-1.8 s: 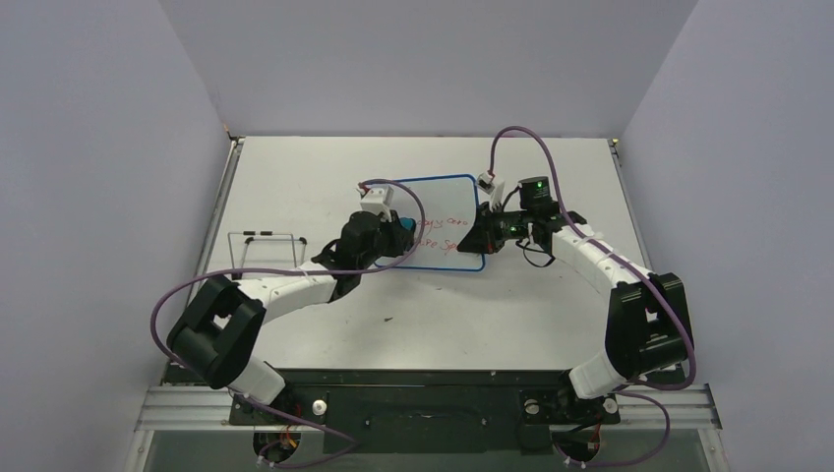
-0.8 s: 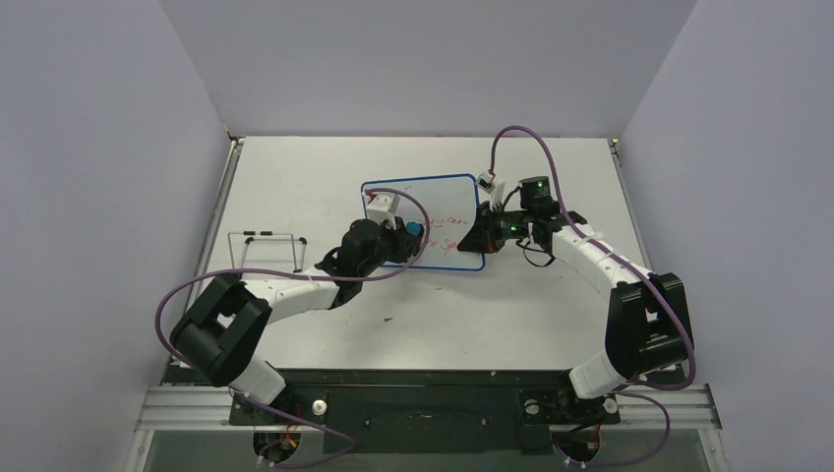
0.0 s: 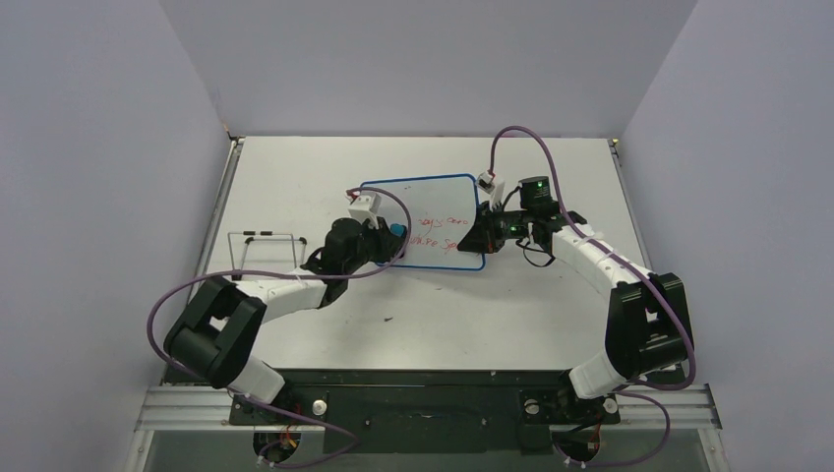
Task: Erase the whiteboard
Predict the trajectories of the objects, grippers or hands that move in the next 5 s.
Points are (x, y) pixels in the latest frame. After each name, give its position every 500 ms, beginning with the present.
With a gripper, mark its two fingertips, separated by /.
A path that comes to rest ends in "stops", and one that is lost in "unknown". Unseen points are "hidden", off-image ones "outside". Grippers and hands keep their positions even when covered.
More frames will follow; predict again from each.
blue and black eraser: (399, 237) (383, 236) (406, 229) (409, 224) (411, 223) (423, 227) (418, 226) stops
robot's left gripper: (397, 238)/(402, 238) (383, 235)/(388, 236) (407, 231)/(411, 232) (423, 230)/(428, 231) (406, 222)/(411, 222) (425, 228)/(430, 230) (418, 226)/(423, 226) stops

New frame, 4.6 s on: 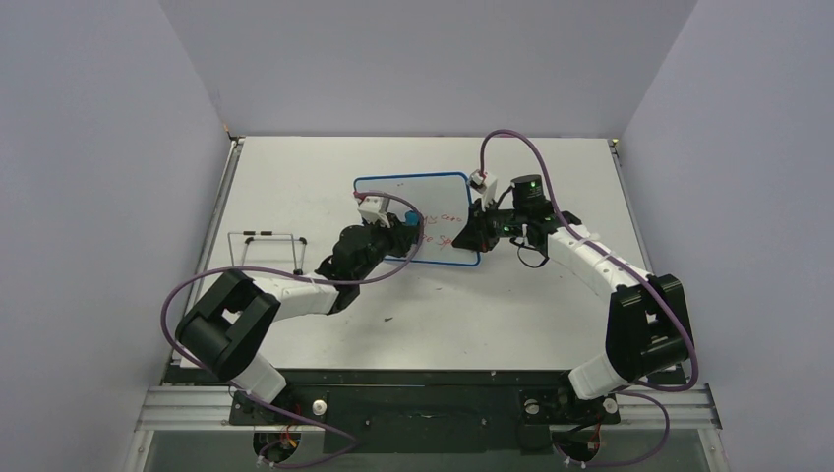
blue and black eraser: (413, 226) (414, 226) (415, 223) (413, 217) (410, 213) (408, 210) (407, 207) (415, 212) (412, 231) (415, 231) (424, 227)
robot's left gripper: (412, 224)/(416, 225) (416, 226)/(420, 228) (418, 224)/(423, 225) (406, 213)/(411, 214) (431, 224)/(435, 225) (416, 210)/(421, 210) (406, 207)/(410, 208) (414, 213)/(419, 214) (412, 232)/(416, 233) (413, 232)/(418, 233) (425, 227)/(430, 229)

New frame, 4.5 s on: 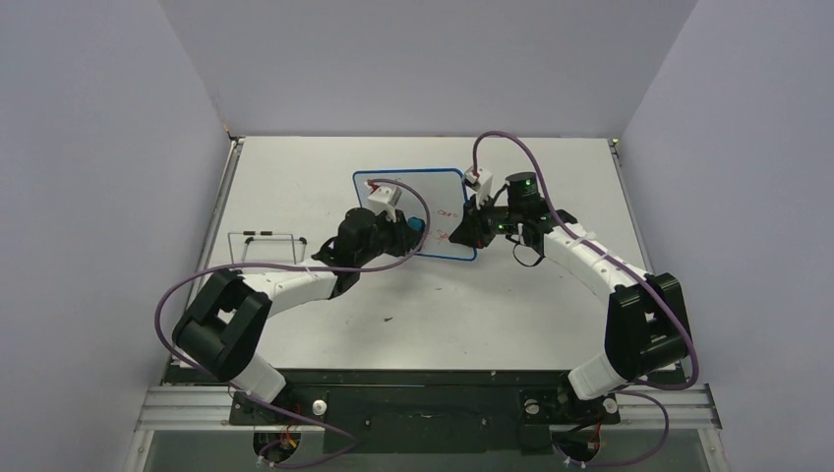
blue and black eraser: (416, 231) (424, 226) (433, 222) (434, 215) (445, 222) (442, 226) (434, 229) (426, 232) (447, 224) (463, 224) (441, 227)
robot's left gripper: (415, 231)/(420, 233) (424, 226)/(429, 228) (434, 221)/(439, 224) (430, 211)/(435, 214) (434, 213)/(439, 216) (446, 221)/(451, 225) (430, 230)/(436, 234) (416, 231)/(421, 234) (440, 222)/(445, 226) (446, 220)/(451, 224) (432, 226)/(438, 229)

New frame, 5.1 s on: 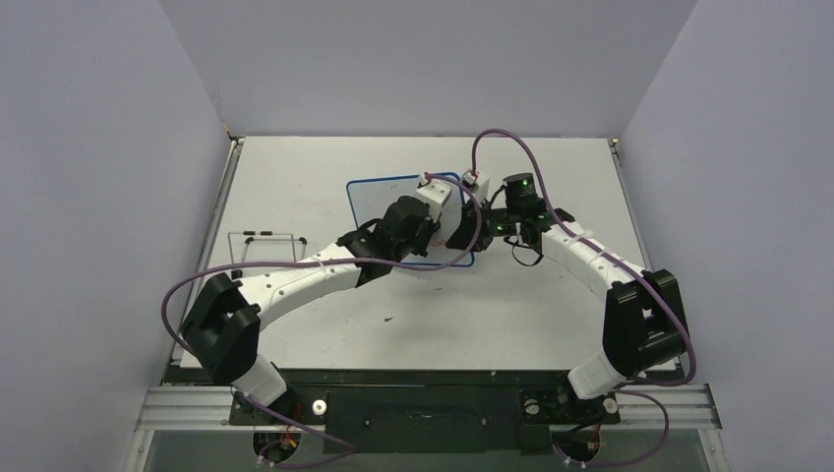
blue and black eraser: (431, 228) (398, 239) (365, 251) (346, 267) (349, 265) (356, 242) (354, 239) (351, 242) (352, 240) (357, 262) (350, 246)
robot's left gripper: (422, 228)/(428, 231) (365, 245)/(370, 247) (353, 247)/(358, 248) (343, 268)/(349, 268) (347, 264)/(353, 264) (354, 242)/(359, 242) (356, 259)/(361, 260) (350, 247)/(355, 247) (351, 236)/(356, 236) (357, 263)/(362, 263) (348, 228)/(353, 228)

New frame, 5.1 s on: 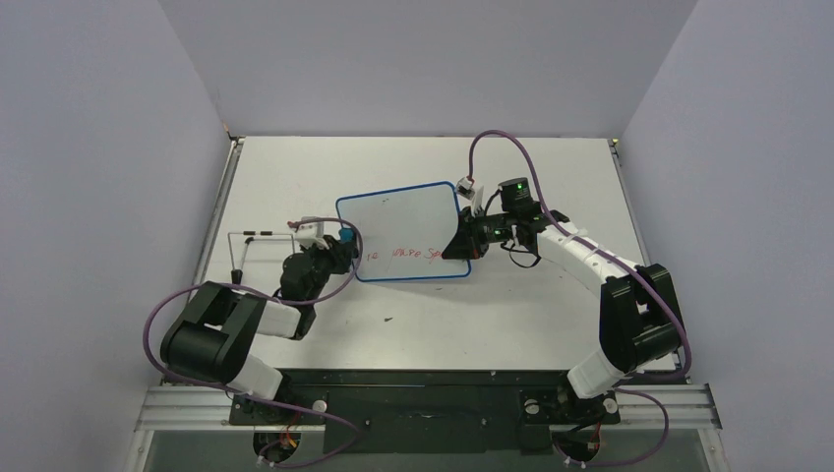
blue and black eraser: (348, 241) (366, 254) (374, 252) (381, 251) (388, 250) (391, 257) (378, 246) (392, 248) (372, 250) (356, 253) (386, 248)
robot's left gripper: (347, 240)/(352, 240) (367, 253)/(371, 253) (377, 242)/(382, 243) (373, 245)/(378, 246) (381, 250)/(386, 251) (393, 258)/(398, 259) (375, 245)/(380, 245) (392, 247)/(397, 248) (379, 271)/(384, 272) (351, 250)/(355, 249) (390, 249)/(395, 250)

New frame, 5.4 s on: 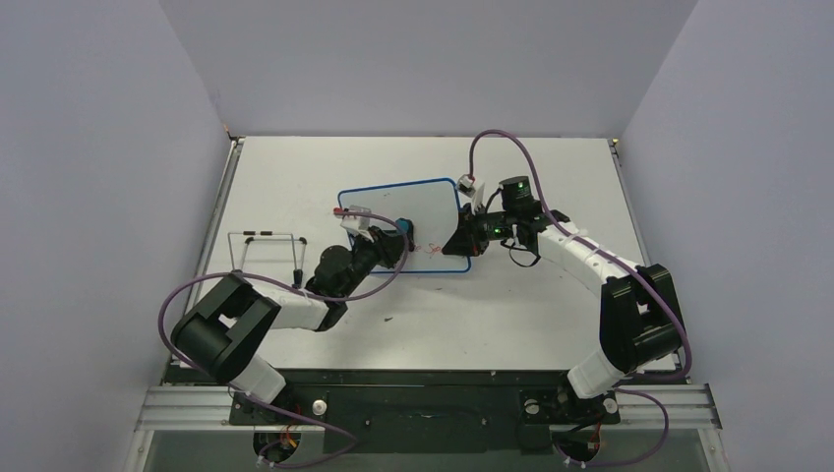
blue and black eraser: (405, 232) (390, 232) (397, 231) (384, 228) (407, 246) (384, 240) (406, 251) (387, 238) (411, 247) (420, 244) (408, 233)
robot's left gripper: (404, 231)/(408, 232) (390, 232)/(394, 233) (398, 230)/(403, 231) (381, 229)/(386, 230) (409, 246)/(414, 247) (382, 240)/(387, 240) (404, 249)/(409, 250) (385, 239)/(390, 240) (396, 241)/(401, 242) (417, 244)/(422, 246) (402, 231)/(408, 232)

